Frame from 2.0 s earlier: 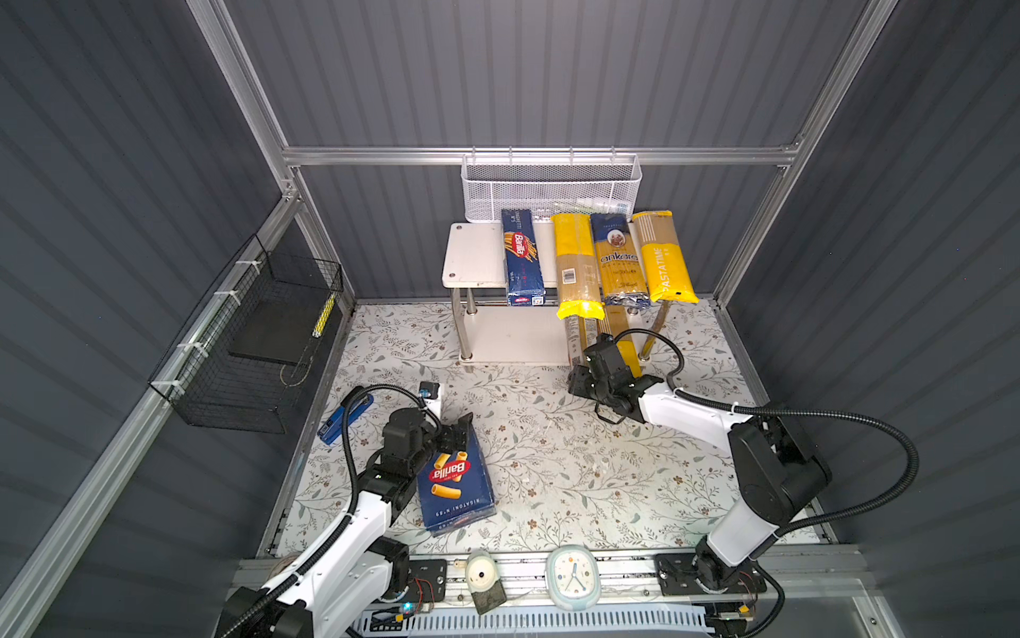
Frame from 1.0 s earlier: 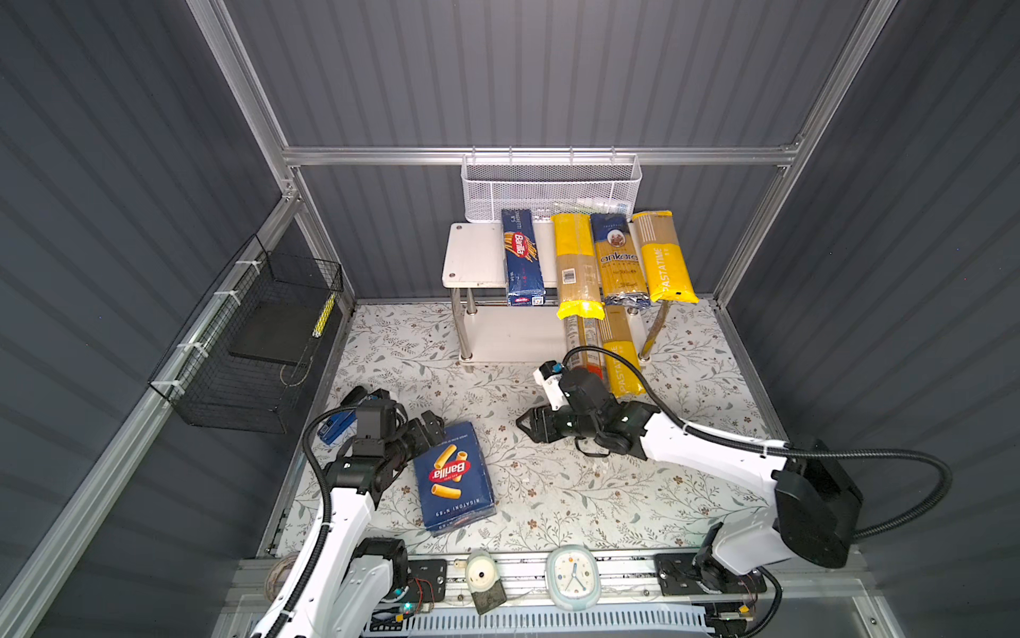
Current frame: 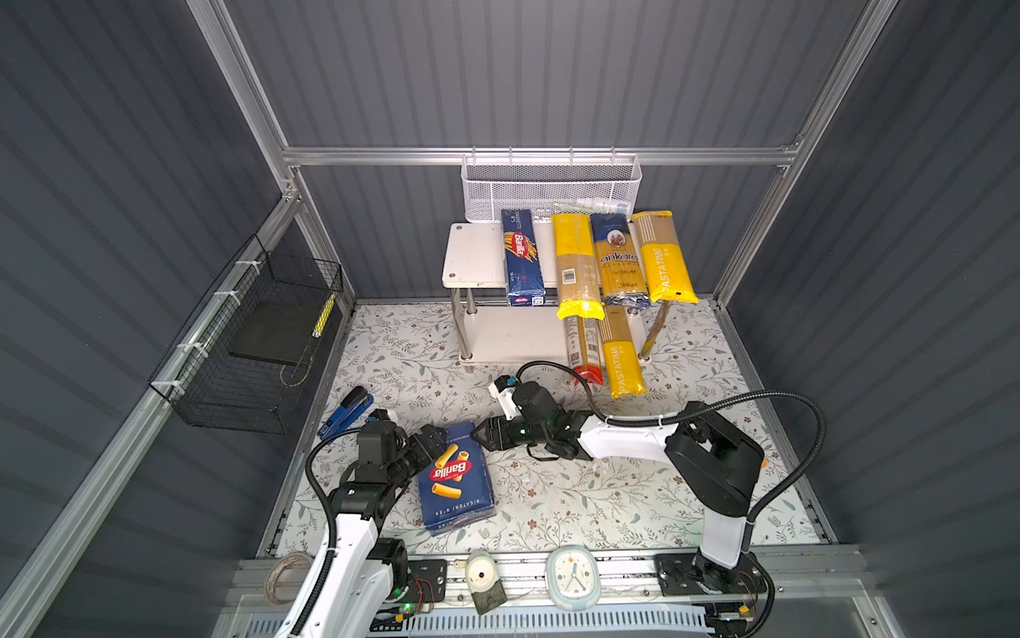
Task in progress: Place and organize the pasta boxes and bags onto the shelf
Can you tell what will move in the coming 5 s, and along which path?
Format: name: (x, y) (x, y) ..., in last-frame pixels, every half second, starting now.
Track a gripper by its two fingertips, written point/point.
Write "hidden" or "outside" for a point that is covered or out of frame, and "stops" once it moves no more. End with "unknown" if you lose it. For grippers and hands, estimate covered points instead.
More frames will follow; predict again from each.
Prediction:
wide blue Barilla rigatoni box: (454, 478) (456, 474) (465, 462) (480, 458) (483, 455) (485, 455) (488, 454) (494, 450) stops
robot's left gripper: (414, 454)/(444, 432) (426, 443)/(455, 424) (449, 422)/(478, 411) (472, 387)/(504, 385) (420, 443)/(457, 428) (425, 480)/(455, 453) (439, 481)/(466, 455) (453, 456)/(479, 435) (446, 448)/(477, 431) (447, 462)/(478, 446) (455, 454)/(485, 442)
robot's right gripper: (470, 436)/(488, 431) (467, 436)/(484, 433) (483, 432)/(501, 429) (534, 457)/(555, 455) (526, 420)/(548, 413) (503, 424)/(522, 418) (504, 434)/(522, 428) (518, 451)/(537, 446) (531, 452)/(551, 448) (524, 457)/(544, 453) (515, 459)/(535, 455)

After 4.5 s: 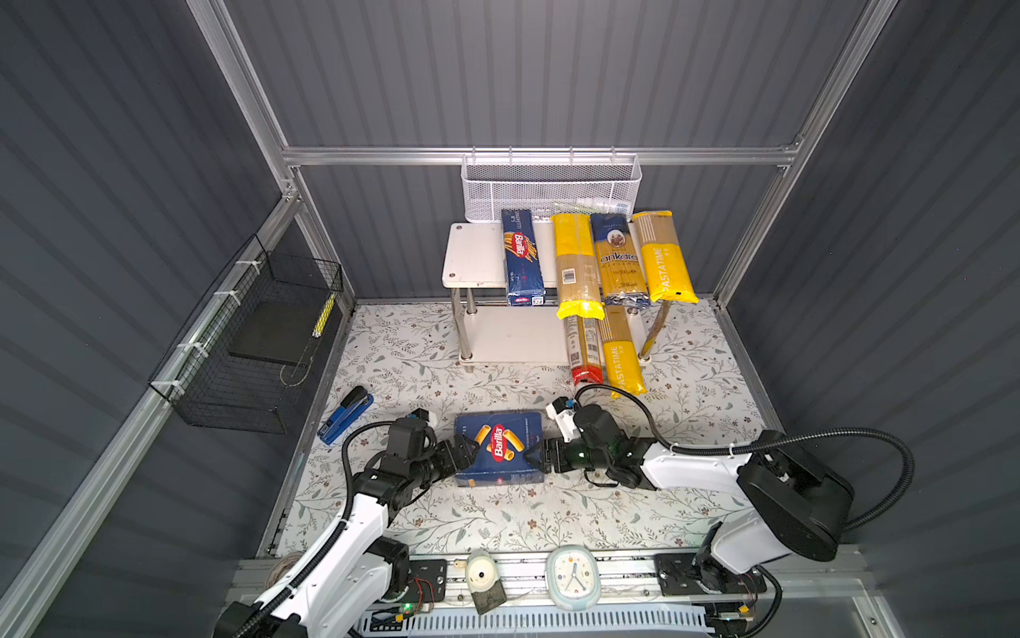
wide blue Barilla rigatoni box: (499, 447) (496, 447) (496, 442) (500, 433) (509, 419) (516, 395) (519, 379) (521, 370) (521, 366) (522, 360) (524, 356)
robot's left gripper: (447, 462)/(478, 446) (455, 454)/(485, 442) (459, 446)/(487, 438) (461, 438)/(488, 428) (474, 427)/(501, 417) (483, 401)/(510, 392) (487, 383)/(514, 375) (490, 376)/(518, 367) (492, 366)/(520, 359) (493, 368)/(523, 361) (493, 354)/(525, 352)
robot's right gripper: (524, 457)/(544, 453) (515, 459)/(535, 455) (512, 454)/(533, 451) (513, 451)/(535, 449) (523, 423)/(546, 423) (530, 391)/(553, 394) (529, 377)/(553, 379) (529, 359)/(553, 360) (531, 349)/(554, 351) stops

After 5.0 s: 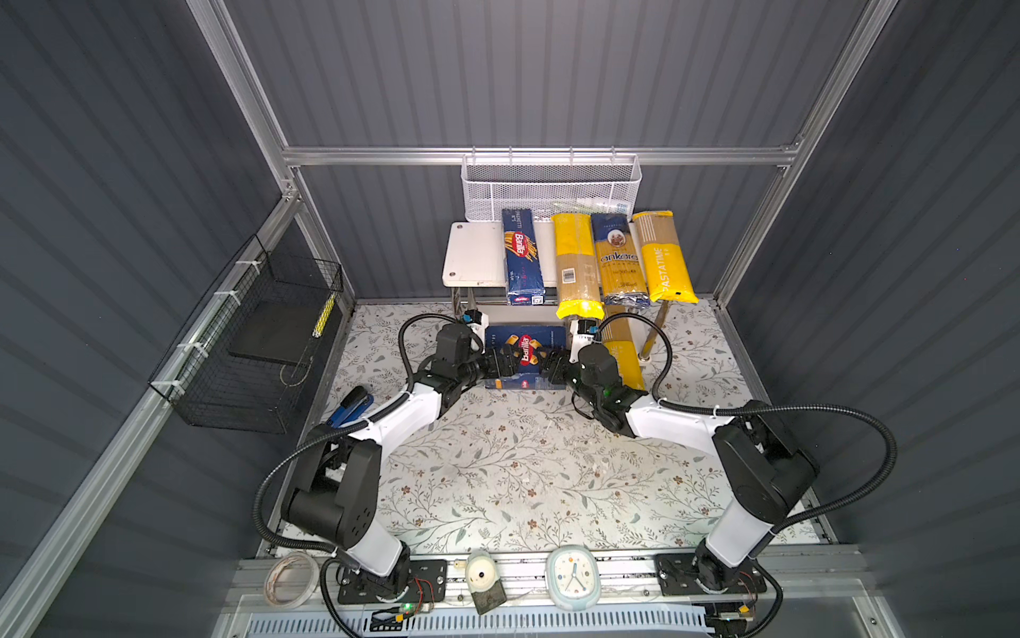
wide blue Barilla rigatoni box: (524, 356) (526, 351) (523, 346) (524, 346) (522, 346) (521, 345) (520, 345) (520, 345) (521, 340) stops
robot's left gripper: (493, 354)/(525, 352) (492, 343)/(525, 342) (489, 338)/(521, 335) (486, 338)/(519, 338) (474, 336)/(509, 336) (467, 352)/(503, 354) (442, 385)/(481, 384) (420, 408)/(461, 404) (411, 411)/(454, 406) (406, 413)/(449, 406) (403, 413)/(446, 406)
robot's right gripper: (534, 351)/(558, 353) (531, 350)/(555, 353) (530, 342)/(554, 346) (535, 341)/(559, 346) (543, 347)/(567, 351) (533, 373)/(557, 371) (503, 393)/(525, 387) (491, 382)/(513, 377) (499, 370)/(521, 368) (503, 369)/(524, 368) (509, 369)/(531, 366)

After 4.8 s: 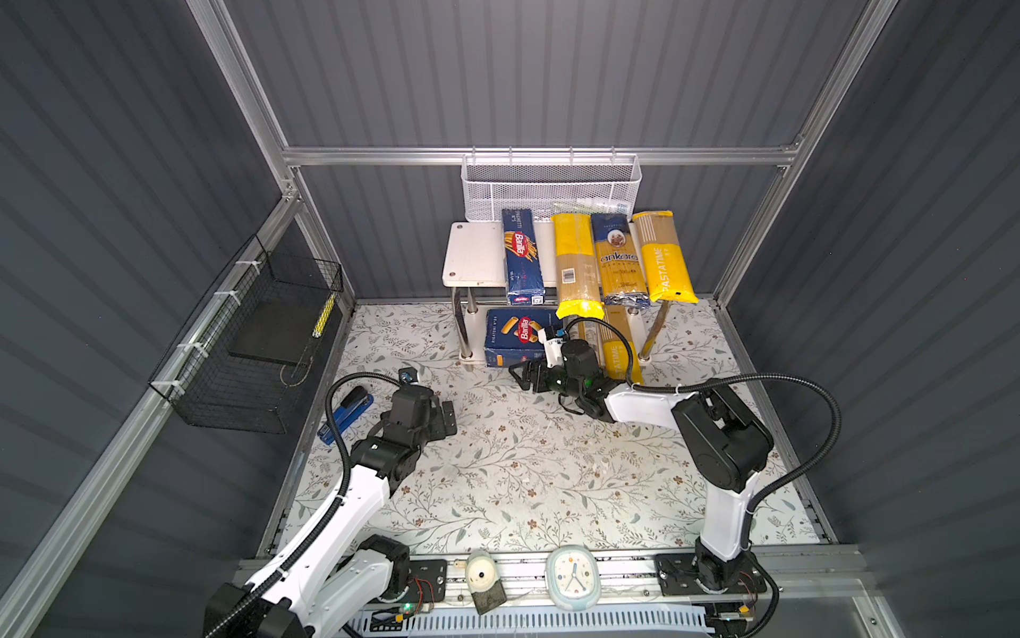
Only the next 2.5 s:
robot's left gripper: (404, 414)/(447, 408) (400, 412)/(443, 405) (395, 415)/(439, 406) (352, 419)/(393, 401) (365, 410)/(404, 397) (388, 398)/(426, 393)
robot's right gripper: (509, 370)/(530, 368) (505, 364)/(526, 362) (505, 359)/(526, 357) (562, 385)/(590, 384) (654, 376)/(691, 385) (654, 391)/(692, 393)

